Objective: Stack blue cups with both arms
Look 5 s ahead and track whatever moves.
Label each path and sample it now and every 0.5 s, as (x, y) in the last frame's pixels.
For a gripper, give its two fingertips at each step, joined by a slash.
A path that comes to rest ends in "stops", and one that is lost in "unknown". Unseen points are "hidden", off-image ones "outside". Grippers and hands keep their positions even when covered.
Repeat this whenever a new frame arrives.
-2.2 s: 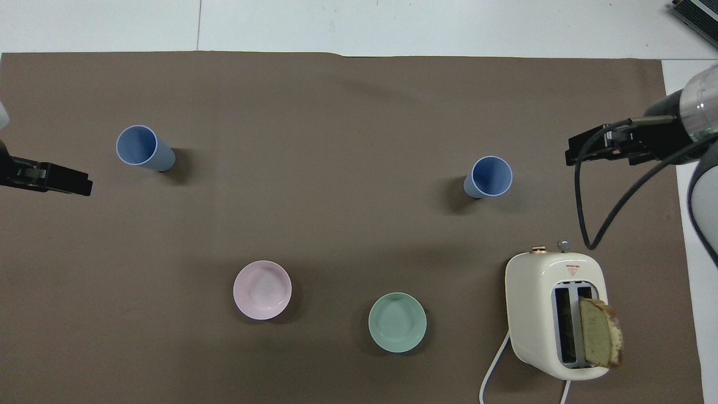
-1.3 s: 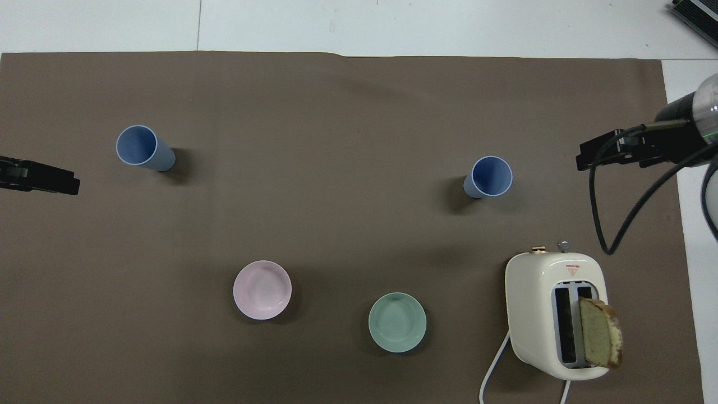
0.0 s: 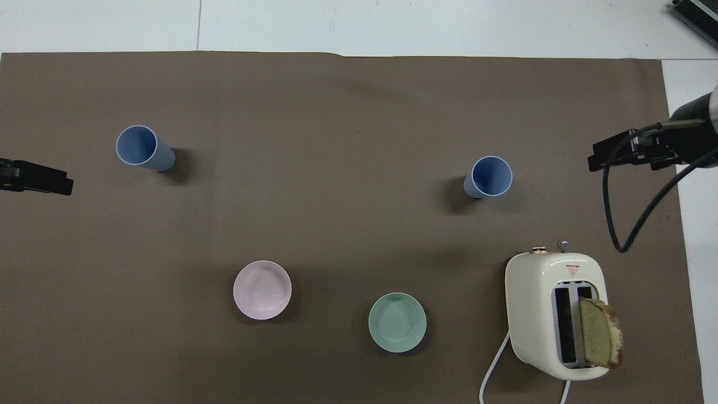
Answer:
blue cup: (145, 148) (145, 148) (145, 148) (145, 148) (145, 148) (145, 148) (150, 146) (188, 152) (315, 193) (322, 204) (322, 204)
robot's left gripper: (63, 186)/outside (62, 179)/outside (64, 170)/outside (87, 146)/(28, 140) (118, 135)/(72, 131) (133, 146)/(103, 143) (125, 144)/(123, 144) (199, 144)/(197, 144) (297, 192)/(295, 192) (316, 196)/(286, 195) (244, 180)/(196, 179)
robot's right gripper: (653, 162)/(594, 164) (653, 162)/(594, 164) (653, 162)/(594, 164) (653, 162)/(594, 164) (653, 162)/(594, 164) (653, 162)/(594, 164) (653, 162)/(593, 164) (653, 162)/(593, 164) (651, 162)/(592, 164) (648, 175)/(590, 177) (612, 182)/(560, 184)

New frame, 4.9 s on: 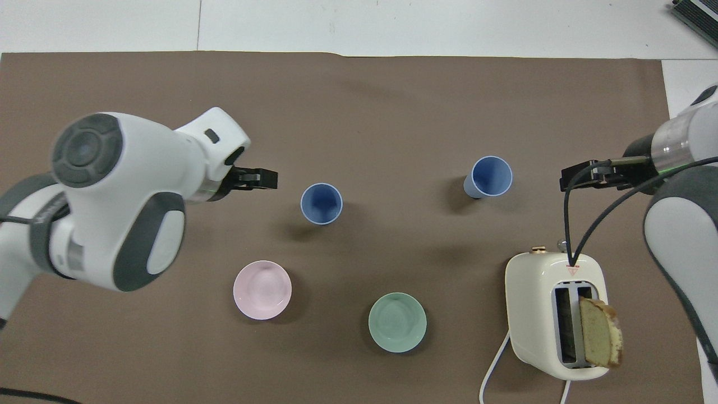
blue cup: (488, 177) (488, 177) (488, 177) (488, 178) (487, 177) (457, 172) (403, 169) (347, 180) (316, 194) stops
robot's left gripper: (264, 182)/(217, 181) (113, 164)/(56, 161) (47, 169)/outside (49, 186)/outside stops
robot's right gripper: (618, 183)/(565, 184) (562, 174)/(517, 176) (534, 177)/(494, 179) (514, 180)/(500, 181) (503, 179)/(502, 179) (500, 169)/(498, 169) (423, 171)/(421, 171) (347, 192)/(345, 192) (343, 195)/(341, 195) (348, 192)/(339, 192) (389, 181)/(344, 179)

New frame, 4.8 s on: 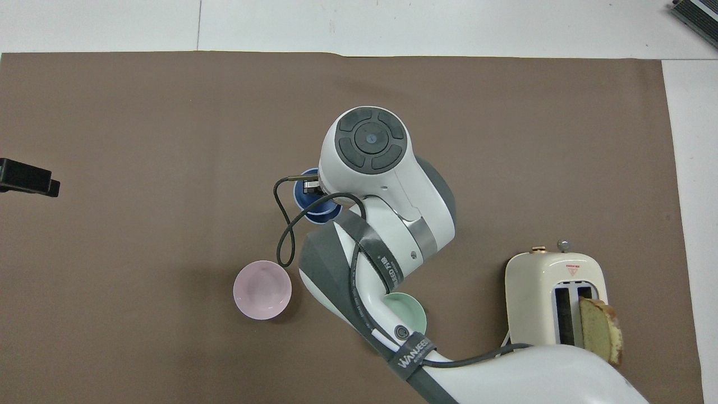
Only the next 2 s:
robot's right gripper: (360, 190)/(330, 190) (475, 165)/(421, 163) (603, 155)/(541, 153) (654, 158)/(592, 158) (649, 167)/(588, 168)

